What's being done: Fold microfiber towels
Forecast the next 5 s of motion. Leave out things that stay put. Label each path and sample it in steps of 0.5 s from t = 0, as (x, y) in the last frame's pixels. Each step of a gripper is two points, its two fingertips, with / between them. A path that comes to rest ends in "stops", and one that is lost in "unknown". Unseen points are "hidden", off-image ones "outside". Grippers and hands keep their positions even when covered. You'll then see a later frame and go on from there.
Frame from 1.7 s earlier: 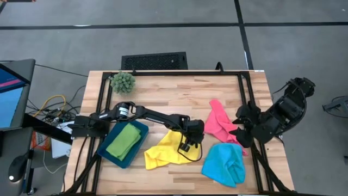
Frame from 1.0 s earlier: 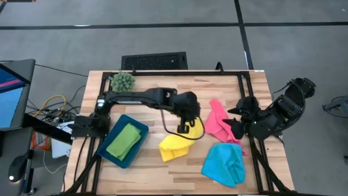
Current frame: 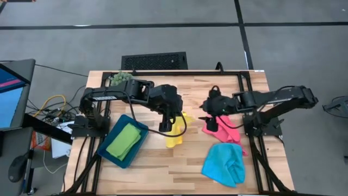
yellow towel: (176, 127) (176, 124) (176, 123) (176, 123) (176, 123) (176, 123) (182, 118) (189, 96) (192, 66) (193, 76) (191, 96)
robot's left gripper: (181, 114)/(181, 114) (180, 108)/(180, 108) (179, 106)/(179, 106) (178, 106)/(178, 106) (178, 106)/(178, 106) (179, 106)/(179, 106) (181, 101)/(181, 101) (181, 74)/(181, 74) (176, 45)/(176, 45) (176, 65)/(176, 65) (173, 108)/(173, 108)
robot's right gripper: (199, 118)/(200, 107) (197, 122)/(197, 111) (192, 124)/(194, 113) (190, 125)/(192, 115) (188, 127)/(190, 119) (188, 124)/(190, 118) (193, 114)/(193, 114) (210, 85)/(210, 85) (220, 50)/(220, 50) (216, 68)/(216, 68) (213, 107)/(213, 107)

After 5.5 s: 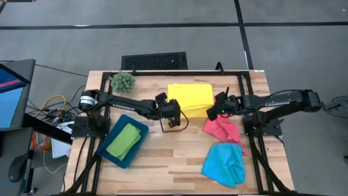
yellow towel: (191, 100) (191, 99) (191, 100) (194, 102) (196, 106) (195, 108) stops
robot's left gripper: (174, 108)/(174, 108) (172, 94)/(172, 94) (174, 101)/(174, 102) (186, 100)/(187, 103) (196, 95)/(196, 102) (205, 100)/(205, 105) (203, 100)/(203, 105) (201, 104)/(201, 109) (200, 104)/(200, 108) (202, 104)/(202, 106) (202, 104)/(202, 104)
robot's right gripper: (213, 106)/(213, 106) (213, 95)/(214, 95) (209, 109)/(209, 109) (212, 126)/(212, 126) (212, 138)/(213, 138) (210, 141)/(210, 141) stops

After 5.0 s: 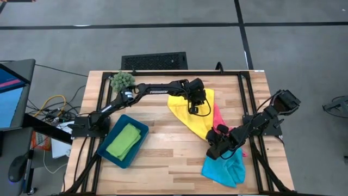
yellow towel: (195, 110) (195, 110) (194, 111) (194, 111) (194, 111) (193, 112) (191, 116) (190, 118) (188, 119) (180, 122) (175, 124)
robot's left gripper: (202, 104)/(202, 104) (199, 104)/(198, 108) (198, 106)/(198, 106) (196, 105)/(196, 105) (188, 117)/(188, 117) (181, 135)/(181, 135) (175, 135)/(175, 135) (173, 136)/(173, 136) (174, 135)/(174, 135) (169, 123)/(169, 123) (160, 133)/(160, 133)
robot's right gripper: (208, 142)/(209, 141) (207, 142)/(208, 142) (207, 142)/(208, 142) (207, 143)/(208, 142) (207, 143)/(207, 142) (205, 148)/(206, 145) (207, 156)/(209, 150) (209, 156)/(210, 149) (221, 155)/(223, 148) (223, 157)/(226, 150) (205, 144)/(208, 138)

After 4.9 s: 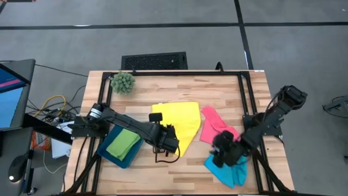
yellow towel: (175, 125) (176, 123) (176, 121) (177, 119) (176, 118) (177, 117) (178, 117) (179, 117) (180, 117) (181, 116) (181, 113)
robot's left gripper: (160, 130)/(160, 130) (162, 137)/(162, 137) (164, 138)/(164, 138) (167, 130)/(167, 130) (165, 129)/(165, 129) (170, 134)/(170, 134) (171, 136)/(171, 136) (172, 137)/(172, 137) (173, 141)/(173, 141) (167, 131)/(167, 131) (162, 125)/(162, 125)
robot's right gripper: (209, 152)/(212, 145) (187, 114)/(189, 110) (170, 110)/(171, 107) (173, 98)/(175, 96) (182, 92)/(184, 90) (192, 126)/(192, 123) (186, 151)/(187, 144) (188, 149)/(189, 144) (194, 145)/(194, 144) (197, 133)/(198, 132) (202, 123)/(203, 122)

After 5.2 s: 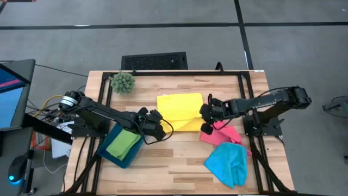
robot's left gripper: (160, 122)/(160, 122) (159, 106)/(159, 106) (158, 103)/(158, 103) (157, 100)/(157, 100) (157, 100)/(157, 100) (157, 99)/(158, 100) (159, 95)/(164, 99) (163, 120)/(164, 125) (162, 126)/(163, 132) (162, 126)/(164, 131) (161, 121)/(162, 126)
robot's right gripper: (203, 118)/(203, 117) (205, 104)/(206, 103) (203, 100)/(204, 99) (202, 99)/(202, 98) (201, 99)/(202, 97) (201, 97)/(203, 94) (200, 93)/(203, 88) (208, 113)/(208, 107) (205, 122)/(205, 116) (203, 125)/(202, 119) (203, 124)/(202, 118)

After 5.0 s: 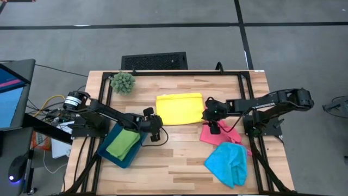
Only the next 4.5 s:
yellow towel: (181, 109) (180, 109) (180, 109) (180, 109) (181, 109) (181, 107) (182, 105) (183, 103) stops
robot's left gripper: (161, 121)/(162, 126) (160, 123)/(161, 128) (159, 125)/(160, 129) (160, 127)/(160, 127) (163, 126)/(163, 126) (162, 119)/(162, 119) (161, 110)/(161, 110) (159, 105)/(159, 105) (159, 98)/(159, 98) (159, 96)/(159, 96)
robot's right gripper: (203, 124)/(202, 118) (203, 125)/(202, 119) (203, 124)/(202, 119) (203, 123)/(203, 120) (204, 119)/(204, 119) (206, 107)/(206, 107) (203, 96)/(203, 96) (201, 96)/(201, 95) (202, 90)/(202, 90) (201, 92)/(201, 92)

